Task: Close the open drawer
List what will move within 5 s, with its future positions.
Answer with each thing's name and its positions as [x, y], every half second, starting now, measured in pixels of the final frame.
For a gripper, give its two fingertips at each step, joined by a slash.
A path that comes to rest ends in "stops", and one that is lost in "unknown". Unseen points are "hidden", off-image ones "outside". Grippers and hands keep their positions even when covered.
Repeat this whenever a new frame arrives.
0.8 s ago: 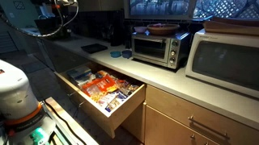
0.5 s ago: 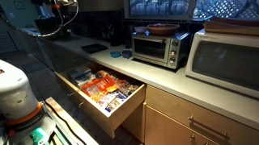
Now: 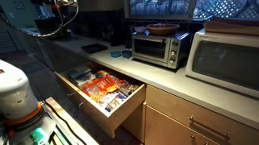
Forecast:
gripper: [69, 36]/[60, 36] [69, 36]/[60, 36] [69, 36]/[60, 36] [75, 45]/[66, 44] [73, 64]/[64, 62] [69, 78]/[61, 74] [70, 82]/[62, 78] [68, 85]/[60, 81] [65, 91]/[60, 88] [69, 91]/[69, 90] [73, 90]/[73, 90]

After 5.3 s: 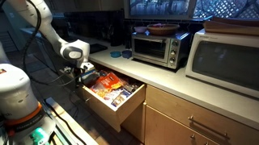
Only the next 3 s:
wooden drawer with snacks: [108, 93] [113, 89] [117, 86] [119, 84] [120, 82] stops
gripper: [78, 88]/[78, 88] [91, 82]/[91, 82] [100, 78]/[100, 77] [106, 74]/[106, 74] [107, 72]/[107, 72] [99, 77]/[99, 77] [96, 76]/[95, 74]

